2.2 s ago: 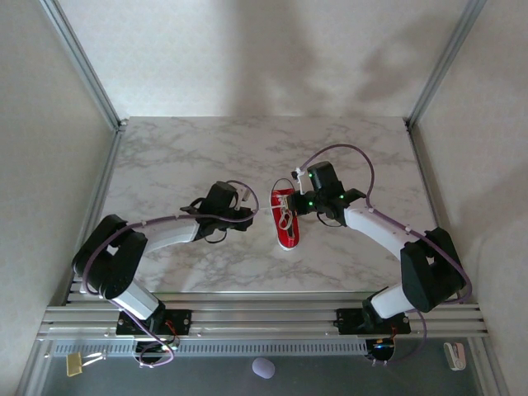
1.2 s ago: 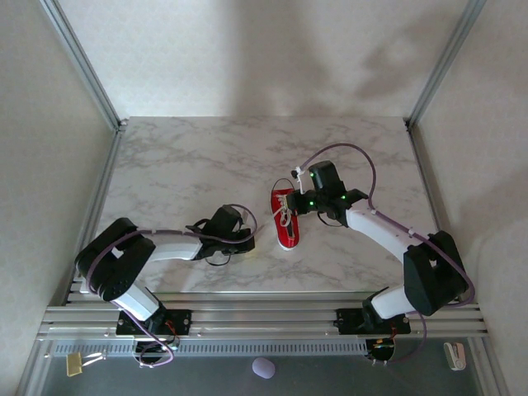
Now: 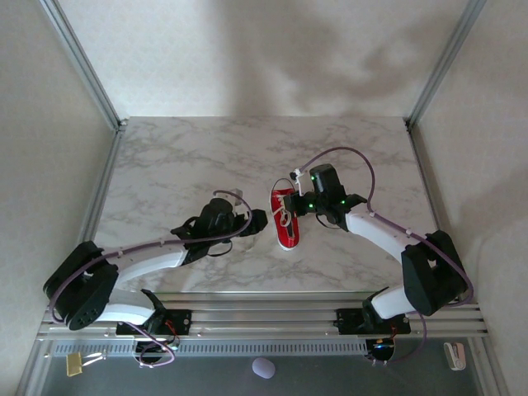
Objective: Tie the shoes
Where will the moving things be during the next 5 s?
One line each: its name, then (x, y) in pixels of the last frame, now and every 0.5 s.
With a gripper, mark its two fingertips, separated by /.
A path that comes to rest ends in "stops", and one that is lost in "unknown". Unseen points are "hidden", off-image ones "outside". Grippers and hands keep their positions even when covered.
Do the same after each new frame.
robot's left gripper: (246, 219)/(265, 216) (268, 229)/(275, 227) (277, 226)/(283, 224) (281, 222)/(286, 221) (280, 221)/(281, 221) (276, 216)/(276, 216) (272, 211)/(272, 211) (266, 205)/(266, 205) (268, 203)/(268, 204) (252, 204)/(258, 204) (256, 231)/(256, 231)

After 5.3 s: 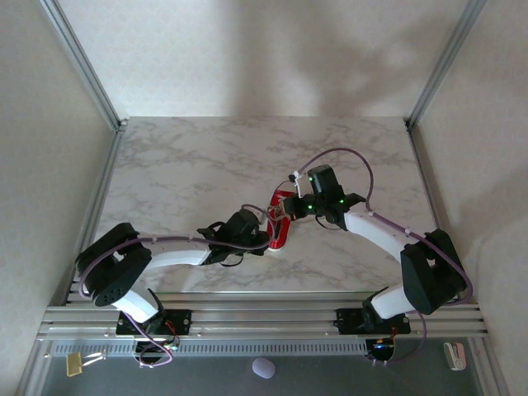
robot's left gripper: (268, 240)/(268, 240) (284, 245)/(284, 245) (275, 236)/(276, 236) (244, 233)/(252, 233) (252, 234)/(261, 236) (254, 238)/(257, 238) (258, 245)/(259, 245) (266, 255)/(268, 256) (257, 234)/(270, 236) (265, 218)/(272, 218) (270, 216)/(275, 216)

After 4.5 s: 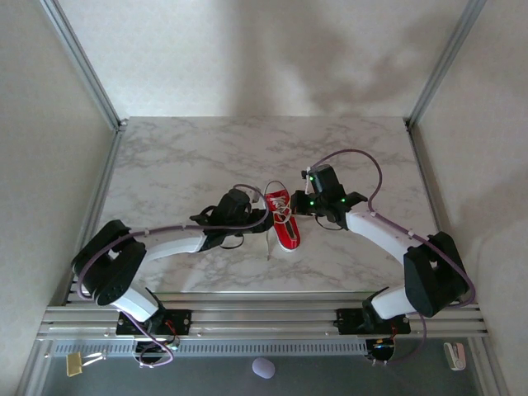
robot's left gripper: (265, 218)/(273, 218) (270, 216)/(274, 216) (269, 211)/(270, 211) (266, 213)/(272, 213) (269, 215)/(270, 215) (267, 213)/(274, 214) (272, 213)/(273, 213) (268, 210)/(268, 210) (268, 208)/(268, 208) (260, 208)/(271, 210) (270, 208)/(270, 208)

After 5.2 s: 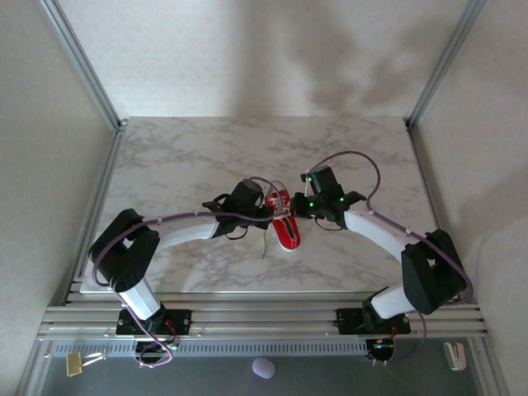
robot's left gripper: (271, 213)/(272, 213) (274, 213)/(274, 213) (273, 212)/(276, 213) (272, 211)/(277, 213) (272, 214)/(276, 215) (274, 213)/(274, 213) (274, 214)/(274, 214) (268, 200)/(268, 200) (265, 207)/(267, 207) (256, 204)/(268, 204) (260, 207)/(271, 210)

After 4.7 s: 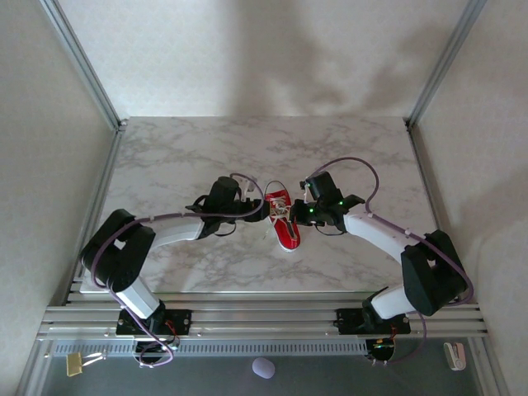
robot's left gripper: (256, 205)/(269, 207) (265, 207)/(273, 210) (267, 210)/(269, 210) (262, 214)/(263, 214) (260, 207)/(260, 207) stops
robot's right gripper: (291, 216)/(291, 216) (290, 217)/(290, 217) (290, 216)/(290, 216) (300, 217)/(300, 217) (308, 218)/(308, 218) (294, 219)/(295, 219) (286, 212)/(295, 211) (292, 211)/(303, 209) (285, 209)/(296, 207) (284, 211)/(290, 210) (287, 213)/(292, 212)

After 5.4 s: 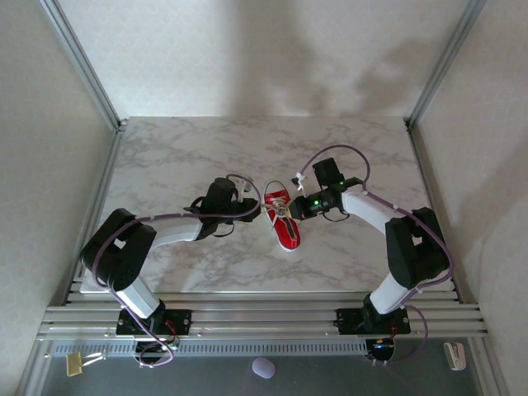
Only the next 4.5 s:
robot's left gripper: (261, 206)/(261, 206) (259, 208)/(259, 208) (255, 207)/(255, 207) (253, 206)/(253, 206) (265, 209)/(265, 209) (247, 204)/(260, 206) (259, 200)/(273, 208) (268, 209)/(278, 216) (271, 210)/(276, 214) (272, 211)/(274, 212)
robot's right gripper: (290, 214)/(291, 213) (295, 211)/(295, 211) (299, 212)/(299, 212) (301, 213)/(301, 213) (298, 216)/(298, 216) (297, 217)/(297, 217) stops

